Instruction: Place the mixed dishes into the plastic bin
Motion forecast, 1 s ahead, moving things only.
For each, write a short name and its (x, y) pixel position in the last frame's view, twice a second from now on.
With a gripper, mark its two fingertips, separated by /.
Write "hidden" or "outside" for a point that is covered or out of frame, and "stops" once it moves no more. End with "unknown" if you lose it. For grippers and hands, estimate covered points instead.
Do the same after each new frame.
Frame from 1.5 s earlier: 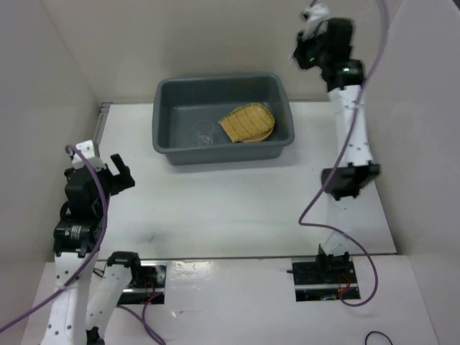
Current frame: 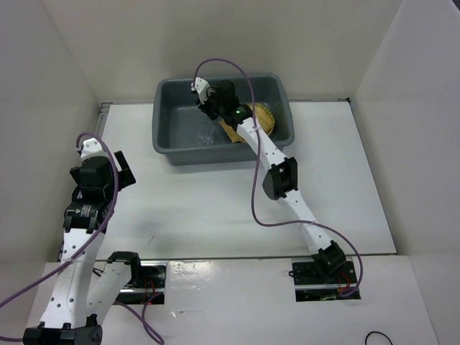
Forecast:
robot's right gripper: (201, 111)/(202, 109) (202, 117)/(204, 114) (202, 107)/(215, 95)

